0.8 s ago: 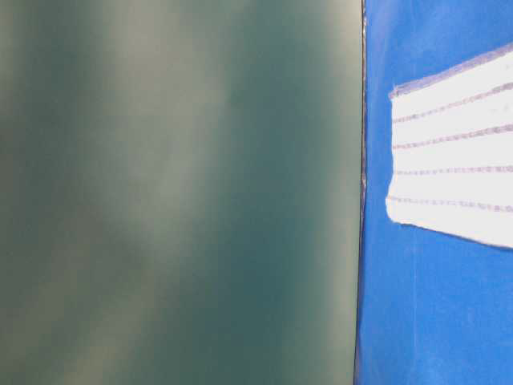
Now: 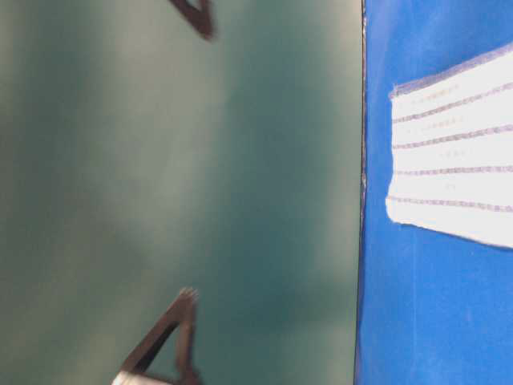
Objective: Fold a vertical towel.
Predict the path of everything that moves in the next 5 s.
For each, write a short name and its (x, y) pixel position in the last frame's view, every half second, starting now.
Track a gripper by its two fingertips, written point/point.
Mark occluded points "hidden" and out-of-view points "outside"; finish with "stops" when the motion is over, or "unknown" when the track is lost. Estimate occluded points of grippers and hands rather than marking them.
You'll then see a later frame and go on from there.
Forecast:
white towel with blue stripes: (457, 151) (457, 151) (457, 151) (457, 151) (448, 152) (440, 152) (417, 149) (407, 146) (430, 140) (469, 136) (481, 140)
left gripper: (194, 291)/(187, 290) (317, 212)/(312, 210) (397, 198)/(389, 197) (405, 206)/(400, 203) (380, 205)/(375, 202) (355, 204)/(350, 201) (318, 209)/(313, 205) (312, 215)/(305, 212) (383, 225)/(374, 221) (481, 233)/(471, 229) (511, 236)/(502, 232)
right gripper: (209, 38)/(212, 35) (333, 100)/(336, 96) (401, 108)/(404, 103) (399, 107)/(402, 103) (376, 111)/(379, 107) (352, 116)/(355, 112) (307, 107)/(311, 104) (290, 89)/(295, 86) (348, 56)/(354, 52) (457, 32)/(458, 30) (511, 41)/(500, 40)

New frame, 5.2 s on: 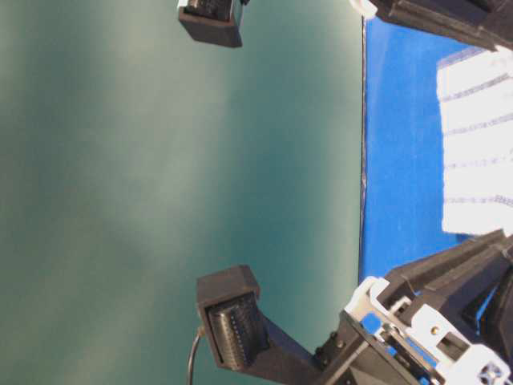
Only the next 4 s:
left gripper: (511, 237)/(502, 231) (511, 260)/(507, 227) (335, 296)/(308, 279) (183, 328)/(169, 319) outside outside outside outside outside
right gripper: (511, 50)/(497, 49) (511, 12)/(495, 36) (415, 0)/(393, 28) outside outside outside outside outside outside

